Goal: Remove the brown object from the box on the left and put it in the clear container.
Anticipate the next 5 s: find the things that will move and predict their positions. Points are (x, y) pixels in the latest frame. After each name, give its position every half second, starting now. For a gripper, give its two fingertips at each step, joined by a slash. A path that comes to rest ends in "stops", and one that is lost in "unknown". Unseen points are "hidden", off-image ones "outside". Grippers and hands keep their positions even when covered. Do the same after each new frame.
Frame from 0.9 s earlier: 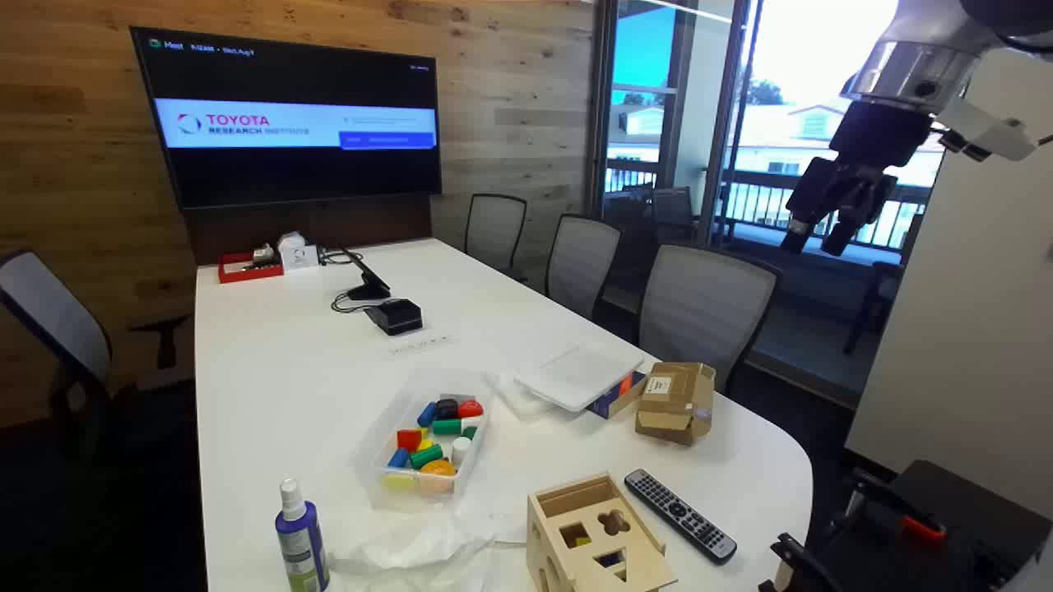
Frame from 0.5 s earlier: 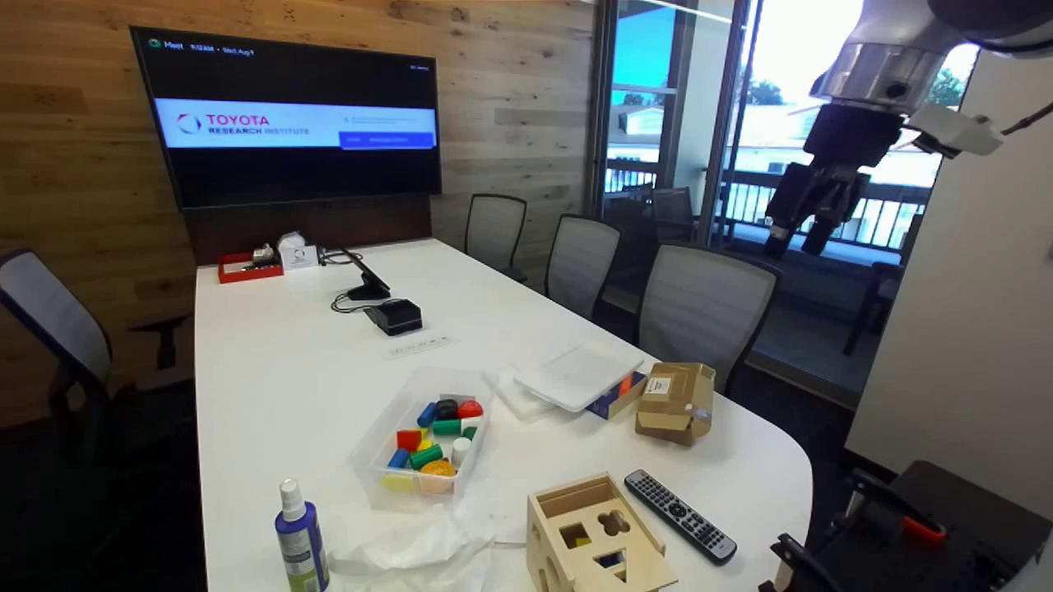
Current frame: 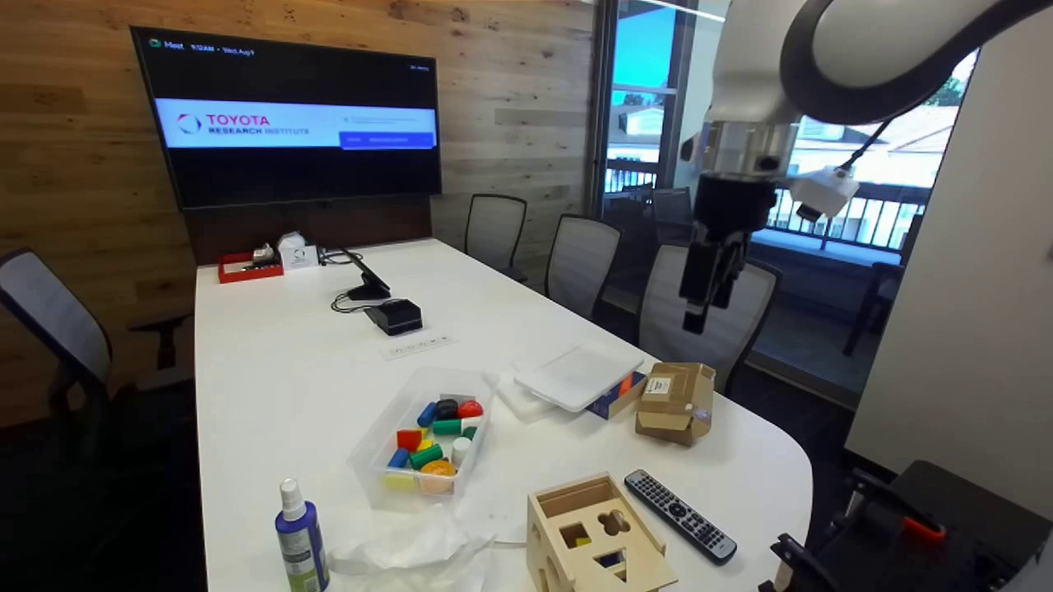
gripper: (715, 305)/(692, 327) (617, 391)/(608, 435) (557, 464)/(549, 519) (534, 543)/outside outside outside outside outside outside outside outside

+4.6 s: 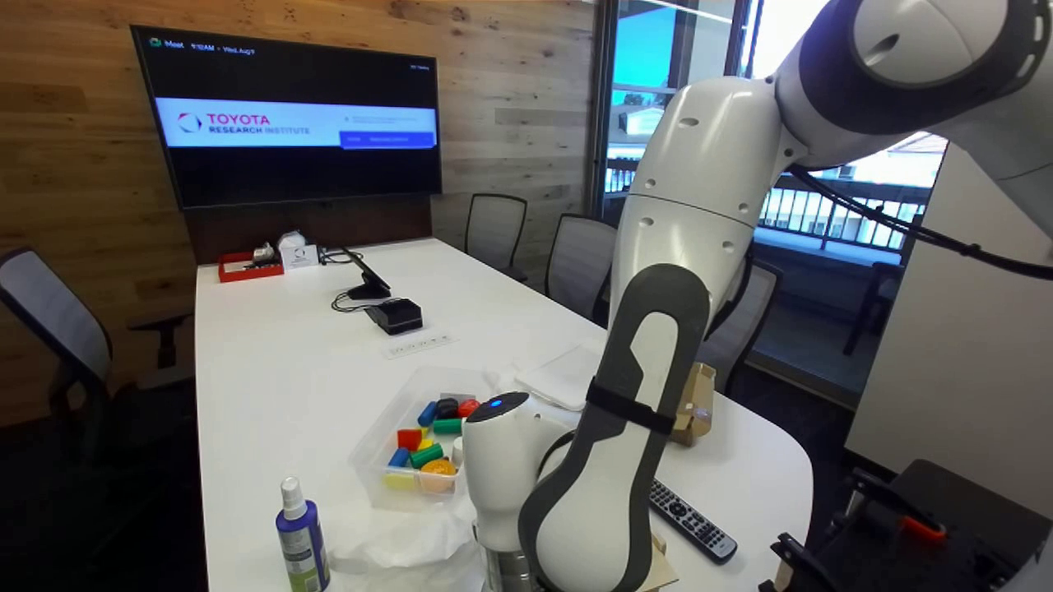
brown wooden block: hidden hidden hidden (512, 556) (506, 454) (478, 395) (447, 403) (435, 476) stops
gripper: outside outside outside (511, 549)/(509, 554) (509, 433)/(507, 437) (487, 371)/(485, 374) (453, 387)/(451, 390) (447, 391)/(433, 408) (467, 355)/(443, 382) (510, 334)/(489, 360) (569, 351)/(553, 376)

